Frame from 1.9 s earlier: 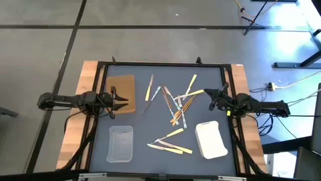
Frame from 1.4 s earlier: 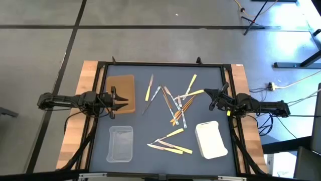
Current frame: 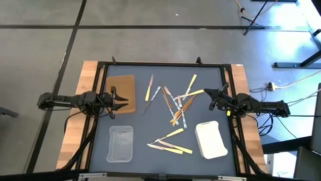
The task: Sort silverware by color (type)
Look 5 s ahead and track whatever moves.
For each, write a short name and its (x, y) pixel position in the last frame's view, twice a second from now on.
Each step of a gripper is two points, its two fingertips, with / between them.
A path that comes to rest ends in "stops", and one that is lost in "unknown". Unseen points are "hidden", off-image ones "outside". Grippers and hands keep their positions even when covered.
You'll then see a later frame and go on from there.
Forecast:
robot's right gripper: (204, 90)/(204, 90) (204, 90)/(204, 90) (203, 94)/(203, 94) (202, 98)/(202, 98) (201, 100)/(202, 93) (206, 97)/(206, 89) (206, 93)/(209, 84) (201, 95)/(204, 85) (202, 93)/(204, 84) (202, 94)/(202, 86) (200, 95)/(199, 87)

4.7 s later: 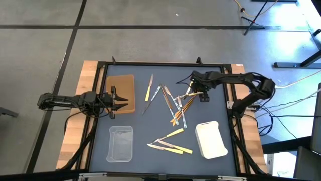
yellow-handled knife: (189, 95) (189, 95) (189, 95) (189, 95) (188, 94) (188, 93) (190, 89) (191, 90) (183, 92) (174, 94) (162, 101)
robot's left gripper: (129, 101)/(128, 104) (129, 101)/(128, 104) (129, 101)/(128, 104) (129, 101)/(128, 104) (129, 101)/(128, 104) (129, 101)/(128, 104) (129, 101)/(128, 104) (129, 101)/(128, 104) (129, 101)/(128, 104) (126, 93)/(126, 96) (129, 93)/(129, 95)
robot's right gripper: (201, 95)/(200, 86) (199, 96)/(199, 87) (199, 96)/(198, 88) (199, 95)/(199, 91) (199, 94)/(199, 92) (199, 94)/(199, 92) (202, 91)/(202, 89) (204, 89)/(203, 88) (197, 90)/(196, 88) (186, 88)/(186, 87) (173, 88)/(172, 87)

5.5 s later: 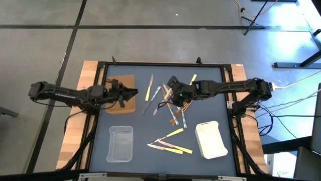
yellow-handled knife: (162, 102) (162, 102) (162, 103) (161, 103) (159, 102) (158, 100) (158, 98) (157, 96) (157, 89) (148, 80) (131, 81)
robot's left gripper: (139, 90)/(139, 92) (158, 92)/(159, 93) (166, 93)/(166, 94) (166, 93)/(167, 95) (166, 93)/(167, 94) (166, 93)/(167, 94) (166, 93)/(166, 94) (165, 91)/(166, 91) (163, 86)/(164, 87) (155, 76)/(155, 76) (132, 78)/(133, 78)
robot's right gripper: (173, 88)/(171, 87) (173, 88)/(172, 87) (173, 89)/(171, 88) (171, 89)/(170, 88) (169, 88)/(168, 87) (169, 88)/(168, 87) (169, 88)/(168, 87) (171, 88)/(168, 84) (175, 88)/(172, 83) (180, 93)/(177, 87) (178, 97)/(175, 91)

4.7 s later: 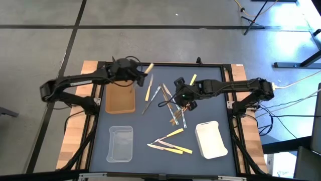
yellow-handled knife: (142, 77) (124, 84) (121, 91) (121, 96) stops
robot's left gripper: (146, 75)/(146, 75) (126, 81)/(126, 81) (125, 90)/(126, 90) (124, 93)/(125, 93) (124, 93)/(125, 93) (123, 92)/(125, 93) (123, 92)/(126, 93) (125, 93)/(127, 94) (127, 89)/(129, 90) (135, 81)/(136, 82) (140, 77)/(143, 79)

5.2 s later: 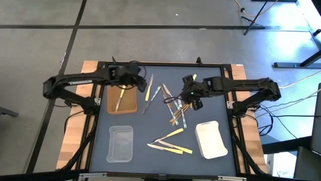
silver knife: (151, 100) (151, 100) (151, 100) (151, 100) (151, 100) (151, 100) (150, 99) (150, 97) (151, 95) (152, 95) (146, 109)
robot's left gripper: (143, 78)/(146, 80) (152, 81)/(154, 84) (154, 85)/(156, 88) (157, 88)/(159, 91) (156, 90)/(158, 93) (156, 90)/(158, 93) (157, 91)/(158, 92) (159, 91)/(159, 92) (160, 89)/(160, 89) (161, 86)/(161, 86) (155, 101)/(155, 102)
robot's right gripper: (185, 96)/(183, 90) (192, 96)/(190, 89) (194, 91)/(193, 84) stops

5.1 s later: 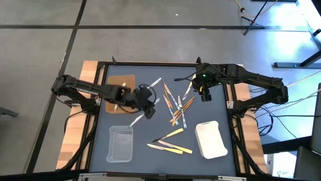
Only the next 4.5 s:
silver knife: (144, 113) (133, 128) (130, 139) (127, 140) (125, 141) (123, 143) stops
robot's left gripper: (153, 105)/(154, 106) (141, 119)/(142, 120) (138, 129)/(139, 129) (134, 129)/(135, 130) (130, 130)/(131, 130) (128, 132)/(130, 133) (128, 132)/(130, 133) (127, 132)/(129, 134) (127, 131)/(129, 132) (134, 116)/(135, 117)
robot's right gripper: (194, 91)/(193, 84) (194, 91)/(193, 84) (194, 91)/(193, 84) (194, 91)/(193, 84) (194, 91)/(193, 84) (194, 91)/(193, 84) (194, 91)/(193, 84) (194, 91)/(193, 84) (194, 91)/(192, 84) (193, 97)/(191, 91)

